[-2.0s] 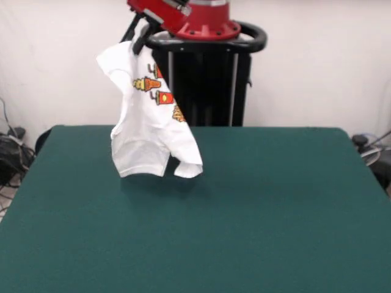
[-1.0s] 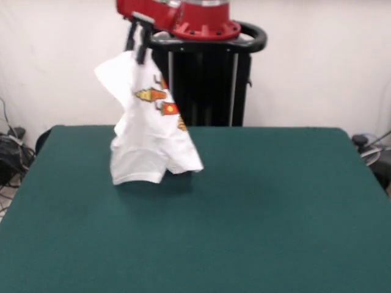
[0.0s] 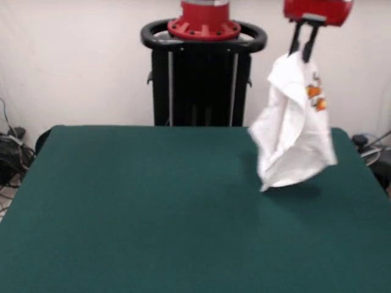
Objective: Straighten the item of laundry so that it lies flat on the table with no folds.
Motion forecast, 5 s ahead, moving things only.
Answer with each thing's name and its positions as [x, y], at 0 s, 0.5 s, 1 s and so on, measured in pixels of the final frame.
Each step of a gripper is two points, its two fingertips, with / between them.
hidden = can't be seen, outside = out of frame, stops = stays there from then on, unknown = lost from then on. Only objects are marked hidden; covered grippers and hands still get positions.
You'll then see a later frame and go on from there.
white printed T-shirt: [293, 127] [273, 101] [75, 164] [71, 174] [155, 140] [243, 145] [303, 137] [339, 120] [327, 104] [299, 134] [295, 164]
gripper: [300, 60]/[300, 60] [287, 18]/[286, 18] [71, 80]/[70, 79] [83, 108]/[83, 108] [163, 79]/[163, 79] [249, 67]/[249, 67] [324, 63]/[324, 63] [350, 44]/[350, 44] [332, 14]/[331, 15] [297, 50]/[296, 50] [302, 92]/[301, 93]

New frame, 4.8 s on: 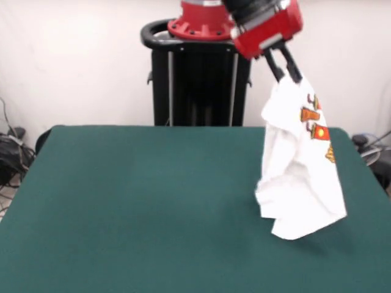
white printed T-shirt: [299, 162] [288, 167] [267, 171] [207, 171] [166, 173] [145, 168] [141, 166] stops
gripper: [295, 74]/[294, 75] [300, 100]/[300, 100] [241, 117]/[241, 117] [168, 130]/[167, 130] [107, 139]/[106, 139] [88, 136]/[87, 136] [91, 132]/[82, 130] [98, 131]/[79, 129] [87, 135]/[68, 131] [94, 155]/[76, 151] [105, 159]/[88, 154]

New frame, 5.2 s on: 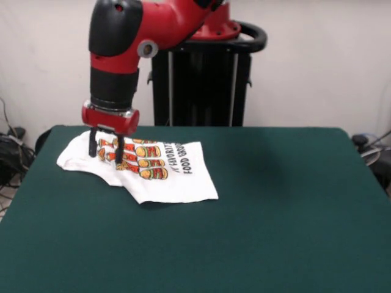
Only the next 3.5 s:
white printed T-shirt: [141, 167] [140, 166] [139, 164] [138, 164] [142, 167] [153, 172] [172, 183] [178, 191]
gripper: [114, 161]/[96, 157] [134, 164]/[116, 161] [136, 168]/[119, 165] [134, 172]/[127, 170] [130, 172]/[130, 172] [153, 180]/[153, 180] [175, 193]/[175, 193] [180, 207]/[179, 206]

